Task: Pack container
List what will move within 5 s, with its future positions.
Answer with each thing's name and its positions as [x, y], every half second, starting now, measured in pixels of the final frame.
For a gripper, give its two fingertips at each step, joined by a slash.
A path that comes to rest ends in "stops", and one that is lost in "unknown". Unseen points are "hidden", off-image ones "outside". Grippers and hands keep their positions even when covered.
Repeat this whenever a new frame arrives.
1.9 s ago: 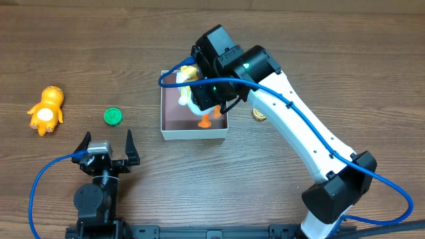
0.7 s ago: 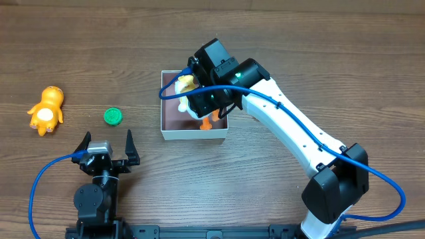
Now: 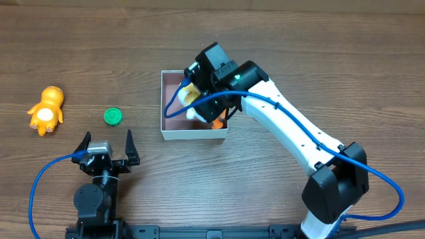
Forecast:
white and yellow plush duck: [203, 108] [204, 118] [200, 117] [199, 116] [199, 116] [199, 116] [199, 116] [200, 116] [202, 117] stops
robot's right gripper: [198, 114]/[211, 100] [197, 120]/[213, 102] [194, 117]/[212, 99] [197, 103]/[203, 97] [207, 97]/[207, 97] [209, 99]/[210, 98] [215, 108]/[215, 108] [213, 104]/[213, 104] [215, 108]/[215, 108] [220, 105]/[220, 105] [221, 100]/[221, 100]

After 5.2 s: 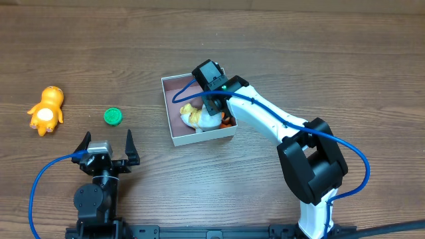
white and yellow plush duck: [205, 118] [205, 118] [205, 118] [205, 118] [205, 118] [205, 118] [206, 117] [207, 116] [206, 112] stops
white box with pink interior: [199, 107] [199, 107] [199, 107] [199, 107] [199, 107] [199, 107] [200, 107] [201, 106] [201, 101] stops
robot's right gripper: [222, 99]/[222, 99] [214, 84]/[214, 84] [198, 90]/[217, 82] [232, 87]/[255, 78] [223, 95]/[246, 86] [225, 105]/[246, 96] [233, 100]/[237, 99] [233, 97]/[233, 97] stops

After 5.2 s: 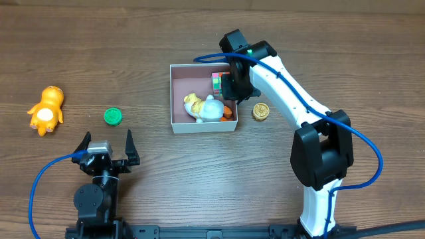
robot's left gripper: [91, 133]/[129, 131] [91, 133]/[129, 131] [91, 133]/[129, 131] [91, 133]/[129, 131] [91, 133]/[129, 131] [91, 133]/[128, 131] [91, 133]/[129, 131] [91, 133]/[129, 131] [91, 133]/[129, 131] [92, 133]/[129, 131] [110, 131]/[143, 134]
robot's right gripper: [235, 97]/[235, 97] [235, 97]/[235, 97] [233, 98]/[233, 98] [230, 98]/[231, 98] [225, 98]/[236, 98] [220, 84]/[239, 84] [255, 67]/[290, 70] [316, 66]/[350, 77] [321, 61]/[354, 73] stops

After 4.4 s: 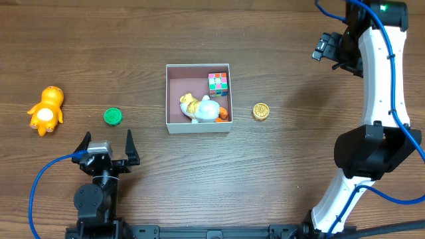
robot's left gripper: [91, 133]/[129, 131] [105, 131]/[139, 132] [112, 131]/[145, 134] stops
robot's right gripper: [320, 60]/[353, 73] [320, 60]/[353, 73] [320, 60]/[353, 73] [320, 60]/[353, 73] [321, 45]/[353, 58] [306, 50]/[335, 65] [281, 91]/[311, 99] [261, 96]/[292, 97] [256, 98]/[286, 100] [255, 108]/[284, 111] [249, 108]/[278, 108]

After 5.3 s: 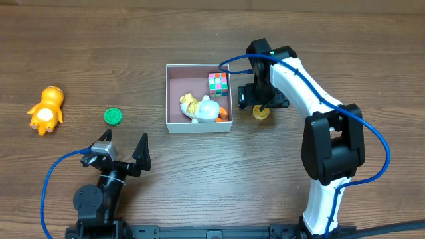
round gold spinning top: [260, 112] [260, 112] [260, 112] [260, 112] [260, 112] [260, 112] [262, 112] [262, 114] [262, 92] [242, 82] [219, 89]
robot's right gripper: [245, 108]/[275, 107] [246, 107]/[275, 106] [248, 113]/[277, 113] [247, 114]/[276, 114] [248, 115]/[276, 114] [251, 115]/[273, 114] [254, 114]/[269, 114] [255, 115]/[269, 115] [255, 92]/[270, 92] [232, 84]/[248, 81] [207, 92]/[223, 87]

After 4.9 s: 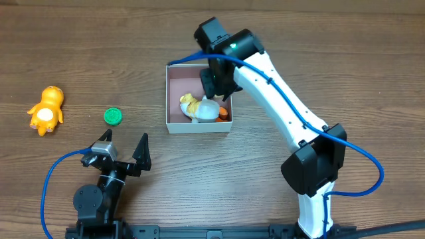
round gold spinning top: [219, 90] [217, 88] [214, 86] [213, 89] [214, 92] [216, 93] [217, 96] [218, 98] stops
robot's right gripper: [209, 92]/[225, 88] [205, 88]/[221, 84] [203, 86]/[219, 81] [203, 89]/[219, 85] [207, 92]/[222, 88] [208, 93]/[224, 88] [209, 93]/[224, 88] [210, 92]/[225, 87] [209, 92]/[227, 87] [207, 93]/[230, 86] [227, 59]/[263, 54]

